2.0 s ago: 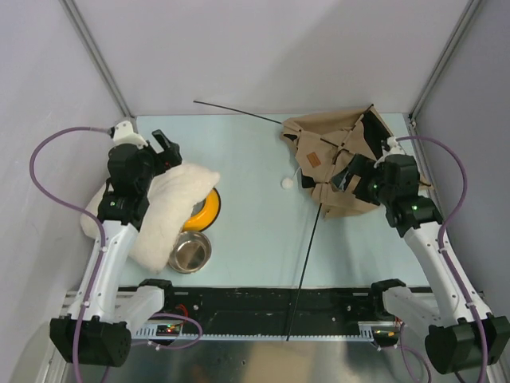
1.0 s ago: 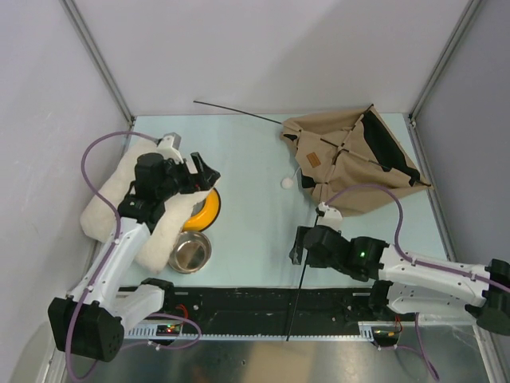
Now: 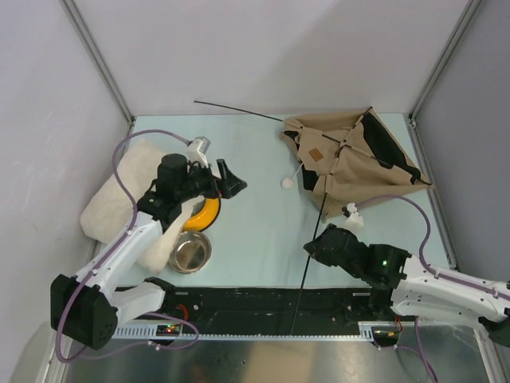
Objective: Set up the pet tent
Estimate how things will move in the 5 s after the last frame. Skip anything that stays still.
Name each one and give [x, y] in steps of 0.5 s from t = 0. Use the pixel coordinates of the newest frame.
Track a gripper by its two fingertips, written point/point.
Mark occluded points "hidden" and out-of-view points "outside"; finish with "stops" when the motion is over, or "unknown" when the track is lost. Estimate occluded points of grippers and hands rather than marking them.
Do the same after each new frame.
tan fabric pet tent: [353, 158] [351, 156] [346, 153] [346, 152] [346, 152] [346, 152] [347, 152] [347, 152] [346, 152] [347, 149] [354, 143]
thin black tent pole: [320, 217] [316, 214] [309, 209] [307, 209] [306, 209] [308, 209] [310, 209] [310, 209] [310, 208] [314, 202] [332, 187]
thin black tent pole: [315, 132] [313, 127] [307, 124] [307, 124] [307, 124] [307, 123] [308, 122] [308, 121] [307, 122] [309, 119] [318, 108]
robot's left gripper: [226, 182]/[245, 184] [275, 189]/[292, 193] [298, 199]/[313, 199] [311, 199]/[316, 199] [313, 202]/[313, 202] [315, 201]/[315, 201] [316, 200]/[316, 200] [316, 199]/[316, 199] [310, 197]/[323, 195] [286, 166]/[305, 169] [254, 180]/[274, 183]
robot's right gripper: [307, 247]/[307, 247] [307, 236]/[307, 236] [302, 232]/[302, 232] [298, 234]/[298, 234] [297, 238]/[297, 238] [283, 261]/[294, 260] [283, 291]/[291, 290] [293, 288]/[293, 288] [297, 286]/[297, 286] [300, 277]/[300, 277] [308, 249]/[308, 249]

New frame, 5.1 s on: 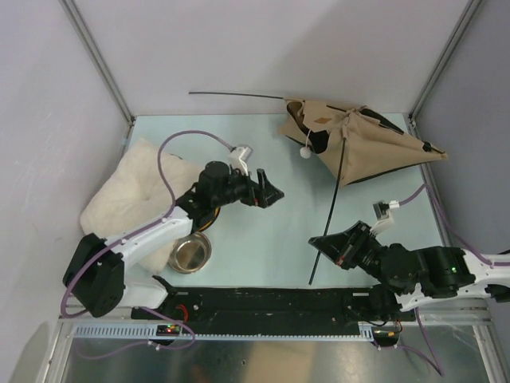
tan fabric pet tent: [356, 140] [358, 138] [359, 138] [358, 136] [358, 136] [357, 137] [356, 139] [353, 141] [349, 142] [345, 144] [340, 148]
thin black tent pole: [338, 182] [339, 173] [332, 172] [328, 168] [324, 169] [322, 170] [324, 171] [323, 176] [321, 181] [320, 185] [311, 191]
thin black tent pole: [320, 104] [321, 101] [323, 103] [324, 100] [324, 102] [324, 105] [323, 105] [321, 107] [319, 102] [317, 104] [309, 111]
robot's left gripper: [264, 188]/[283, 194] [306, 189]/[322, 200] [317, 176]/[334, 187] [329, 173]/[346, 181] [339, 169]/[349, 172] [338, 174]/[344, 175] [341, 176]/[341, 176] [332, 183]/[332, 183] [324, 184]/[324, 184] [317, 192]/[317, 192] [316, 197]/[316, 197]
robot's right gripper: [310, 240]/[310, 240] [305, 226]/[305, 226] [297, 221]/[297, 221] [292, 213]/[292, 213] [288, 214]/[288, 214] [288, 216]/[288, 216] [291, 215]/[291, 215] [295, 223]/[295, 223] [307, 234]/[307, 234] [312, 244]/[312, 244] [311, 257]/[311, 257]

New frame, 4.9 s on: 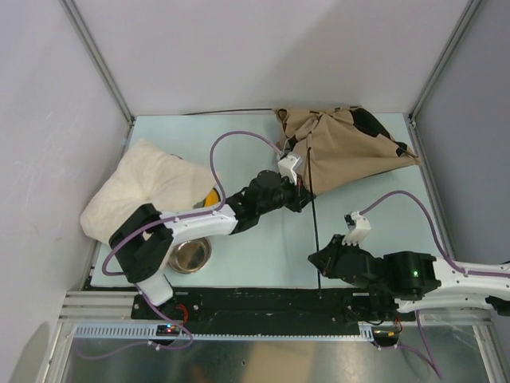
tan fabric pet tent: [340, 148] [336, 150] [333, 152] [329, 154] [326, 154] [325, 152] [324, 148] [322, 144] [323, 138] [325, 134] [327, 131]
thin black tent pole: [312, 191] [307, 189] [297, 185] [281, 180] [275, 175] [274, 167] [272, 161] [268, 155] [267, 148] [268, 140] [269, 136]
thin black tent pole: [309, 111] [305, 110] [303, 110] [302, 111] [301, 108] [301, 102] [301, 98] [300, 94] [300, 87] [304, 78] [308, 72]
robot's left gripper: [315, 196]/[315, 196] [309, 206]/[309, 206] [303, 206]/[303, 206] [294, 207]/[294, 207] [285, 211]/[285, 211] [284, 210]/[284, 210] [282, 210]/[282, 210] [278, 209]/[278, 209] [278, 205]/[278, 205] stops
robot's right gripper: [311, 256]/[311, 256] [306, 251]/[306, 251] [289, 239]/[289, 239] [276, 236]/[276, 236] [277, 235]/[277, 235] [276, 223]/[276, 223] [274, 213]/[274, 213] [270, 202]/[270, 202] [263, 191]/[263, 191] [259, 178]/[259, 178] [259, 166]/[259, 166]

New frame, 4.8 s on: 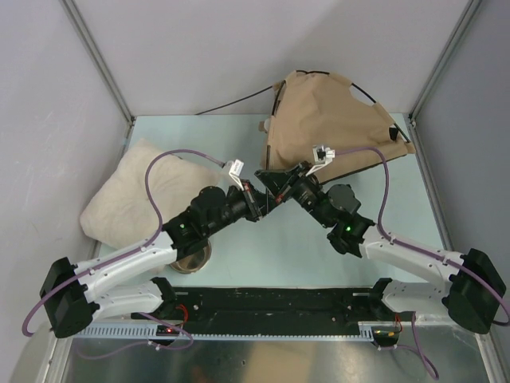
tan fabric pet tent: [328, 131] [327, 132] [327, 134] [327, 139] [327, 142] stops
thin black tent pole: [269, 136] [267, 136] [265, 136] [268, 138] [272, 139] [275, 141] stops
thin black tent pole: [307, 73] [310, 72] [313, 71] [313, 74] [312, 78] [311, 80] stops
robot's left gripper: [281, 203]/[281, 203] [277, 206]/[277, 206] [275, 207]/[275, 207] [274, 210]/[274, 210] [272, 219]/[272, 219] [270, 221]/[270, 221] [269, 223]/[269, 223] [269, 224]/[269, 224] [269, 225]/[269, 225] [268, 226]/[268, 226] [265, 220]/[265, 220]
robot's right gripper: [259, 169]/[259, 169] [257, 165]/[257, 165] [252, 167]/[252, 167] [251, 174]/[251, 174] [250, 184]/[258, 181] [254, 203]/[269, 197] [251, 220]/[259, 217] [252, 215]/[257, 214] [250, 213]/[253, 212] [251, 213]/[251, 213] [260, 208]/[260, 208]

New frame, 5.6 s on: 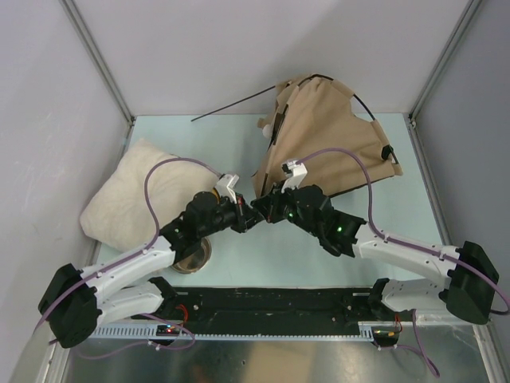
thin black tent pole: [275, 138] [274, 135] [275, 133] [276, 130] [277, 129] [278, 128] [278, 128] [280, 129] [279, 131] [283, 135] [286, 136]
thin black tent pole: [305, 77] [306, 75] [306, 73] [309, 70] [309, 69] [310, 68] [311, 68] [310, 69] [309, 70] [308, 73] [308, 75]
robot's right gripper: [254, 200]/[254, 200] [257, 191]/[257, 191] [254, 185]/[254, 185] [254, 177]/[254, 177] [256, 176]/[256, 176] [258, 174]/[258, 174] [259, 175]/[259, 175] [261, 177]/[261, 177] [262, 181]/[262, 181] [262, 187]/[262, 187] [262, 189]/[262, 189]

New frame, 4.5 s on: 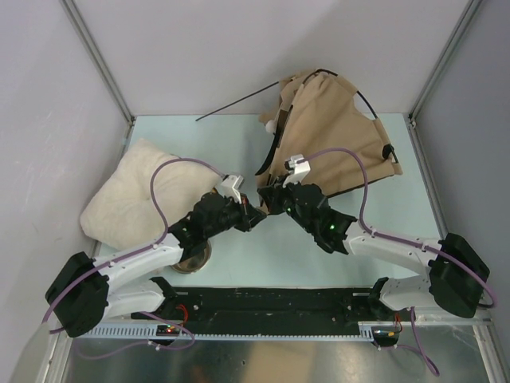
thin black tent pole: [308, 73] [308, 75] [302, 77] [289, 83] [284, 87] [284, 87] [284, 86] [284, 86] [285, 86] [286, 85] [291, 83]
robot's right gripper: [262, 186]/[262, 186] [262, 189]/[262, 189] [265, 191]/[265, 191] [271, 194]/[271, 194] [268, 193]/[268, 193] [260, 191]/[260, 191] [261, 193]/[261, 193] [262, 192]/[262, 192] [261, 193]/[261, 193] [256, 194]/[256, 194] [255, 197]/[255, 197]

